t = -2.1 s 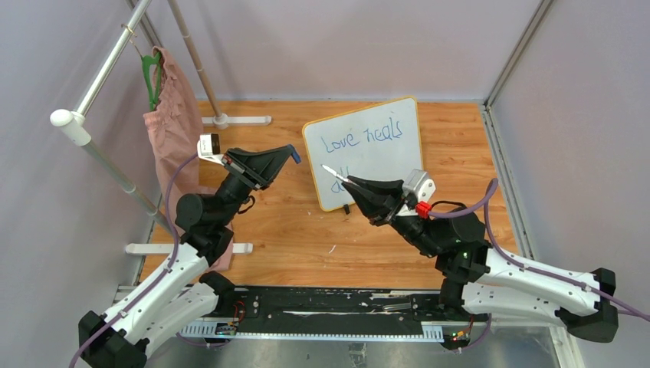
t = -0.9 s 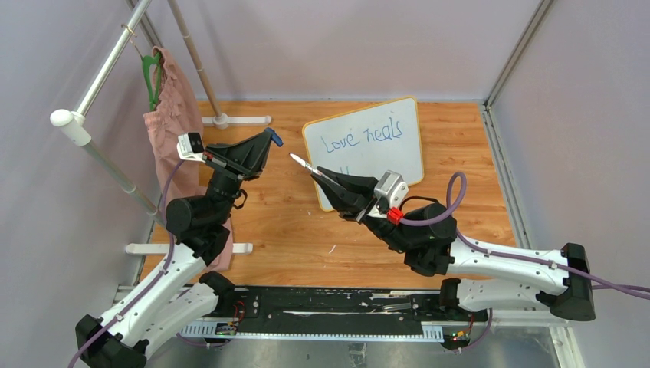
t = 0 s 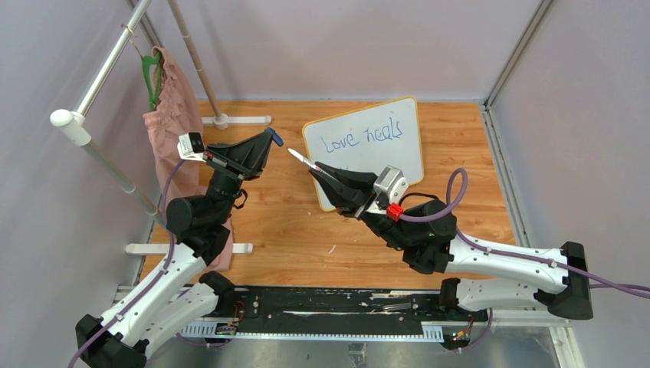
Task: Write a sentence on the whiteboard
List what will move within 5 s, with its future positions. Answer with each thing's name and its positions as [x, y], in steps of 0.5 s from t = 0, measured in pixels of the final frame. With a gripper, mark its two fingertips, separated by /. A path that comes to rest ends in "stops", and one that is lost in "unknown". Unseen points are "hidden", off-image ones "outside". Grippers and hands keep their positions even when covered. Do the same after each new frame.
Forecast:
robot's right gripper: [310, 167]/[313, 164] [307, 167]/[309, 164] [306, 167]/[309, 164] [306, 166]/[309, 163] [304, 165]/[306, 162] [303, 165]/[306, 162] [300, 162]/[302, 159] [295, 160]/[298, 158] stops

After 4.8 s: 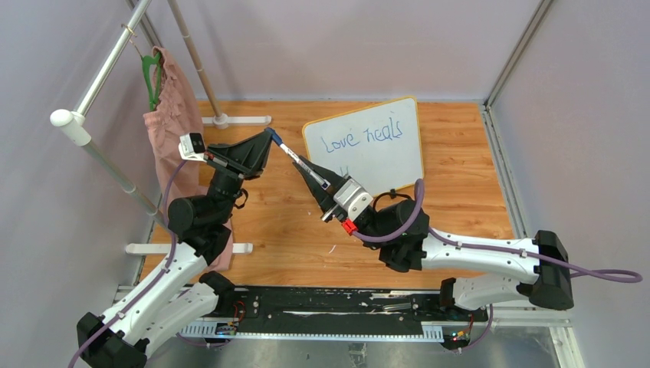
robot's left gripper: [274, 131]/[272, 131] [276, 126]/[274, 126] [280, 124]/[277, 124] [279, 124]/[276, 124] [287, 129]/[282, 129] [288, 132]/[280, 132] [284, 130]/[278, 130] [284, 129]/[281, 129] stops

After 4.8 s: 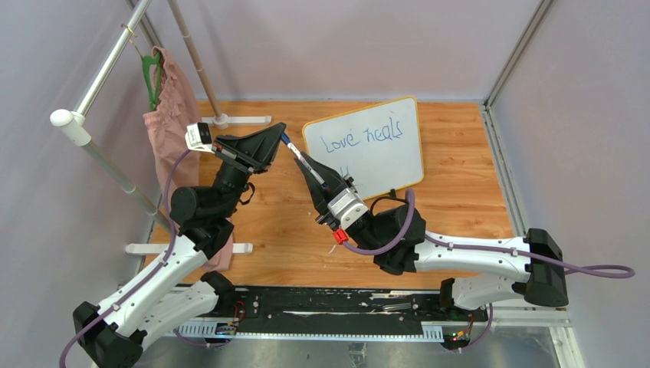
white marker pen: [306, 164] [306, 163] [305, 163] [302, 166] [306, 167] [307, 169] [306, 185] [306, 203] [307, 212] [308, 216] [310, 218]
blue marker cap: [283, 136] [284, 136] [284, 136] [276, 138] [280, 138] [280, 140] [286, 156] [294, 175] [298, 185] [301, 188] [303, 191]
robot's left gripper: [286, 126]/[284, 125] [287, 125]/[285, 125] [286, 125]/[283, 125] [291, 138]/[285, 137] [290, 139]/[286, 138] [290, 139]/[290, 139] [282, 144]/[283, 144] [304, 177]/[305, 178] [310, 191]/[310, 193] stops
robot's right gripper: [294, 157]/[297, 154] [294, 155]/[297, 153] [294, 155]/[297, 152] [291, 160]/[294, 157] [295, 160]/[298, 158] [296, 164]/[299, 160] [323, 190]/[338, 167] [317, 208]/[325, 189] [303, 217]/[310, 202] [302, 211]/[307, 202] [301, 210]/[302, 209]

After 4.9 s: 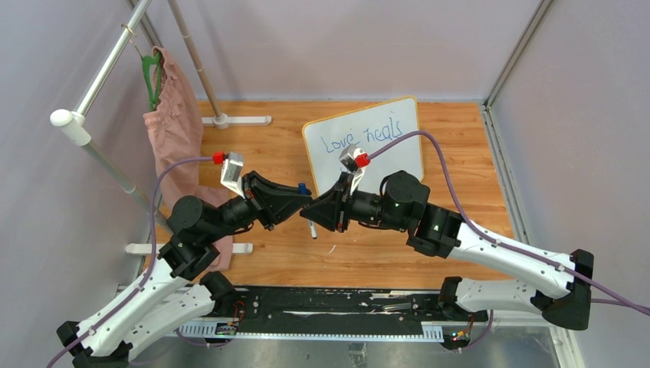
white marker pen: [310, 218] [311, 221] [336, 214] [379, 216] [404, 224] [411, 219] [396, 218] [359, 227] [341, 228] stops
blue marker cap: [303, 190] [306, 192] [332, 187] [378, 190] [407, 199] [415, 195] [396, 191] [352, 202] [332, 203] stops
robot's left gripper: [312, 194]/[312, 195] [312, 192]/[314, 199] [279, 174]/[298, 188] [260, 163]/[292, 176] [262, 176]/[293, 188] [259, 176]/[290, 188] [275, 179]/[303, 194] [323, 189]/[336, 207] [332, 197]/[336, 209] [334, 202]/[335, 203] [337, 202]/[337, 203]
robot's right gripper: [301, 210]/[303, 207] [303, 211]/[304, 210] [329, 203]/[330, 202] [381, 205]/[383, 204] [405, 217]/[406, 217] [416, 210]/[418, 211] [398, 204]/[399, 204] [344, 223]/[345, 222] [331, 221]/[331, 220] stops

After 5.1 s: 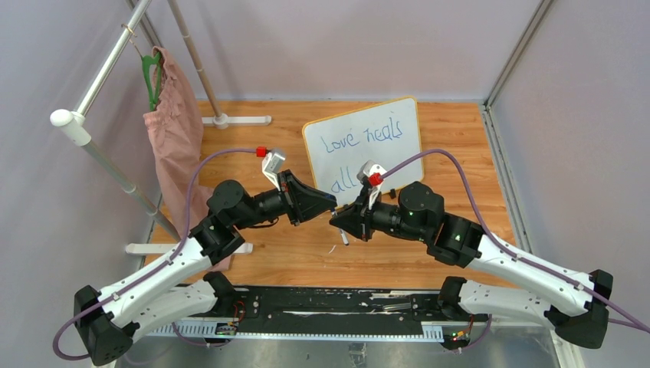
white marker pen: [340, 226] [344, 228] [355, 233] [363, 242] [363, 252] stops
blue marker cap: [331, 202] [333, 206] [338, 216] [342, 230] [341, 242] stops
robot's left gripper: [336, 201]/[336, 202] [329, 195]/[337, 208] [274, 170]/[301, 188] [235, 176]/[266, 184] [235, 175]/[267, 183] [237, 175]/[269, 184] [239, 175]/[270, 184] [240, 175]/[271, 184] [240, 175]/[272, 184] [241, 175]/[274, 185] [253, 178]/[285, 178]
robot's right gripper: [331, 219]/[332, 217] [335, 216]/[335, 216] [354, 219]/[354, 219] [356, 239]/[356, 238] [355, 248]/[355, 248] [353, 254]/[356, 248] [353, 253]/[356, 249] [353, 253]/[357, 246] [351, 254]/[358, 244] [351, 228]/[361, 217] [369, 187]/[396, 182]

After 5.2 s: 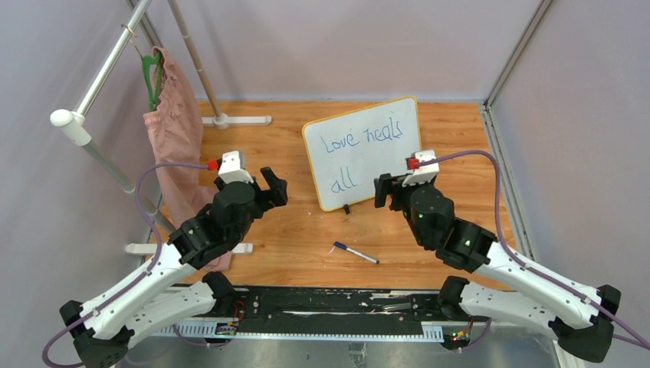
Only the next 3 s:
robot's left gripper: [254, 186]/[284, 180] [253, 165]/[289, 164] [229, 137]/[268, 142] [195, 127]/[237, 125] [184, 108]/[224, 101] [199, 101]/[240, 97] [182, 71]/[221, 66]
robot's right gripper: [376, 178]/[405, 174] [407, 136]/[441, 140] [463, 122]/[505, 127] [461, 139]/[502, 142] [463, 119]/[502, 125] [461, 104]/[498, 111] [464, 82]/[500, 83]

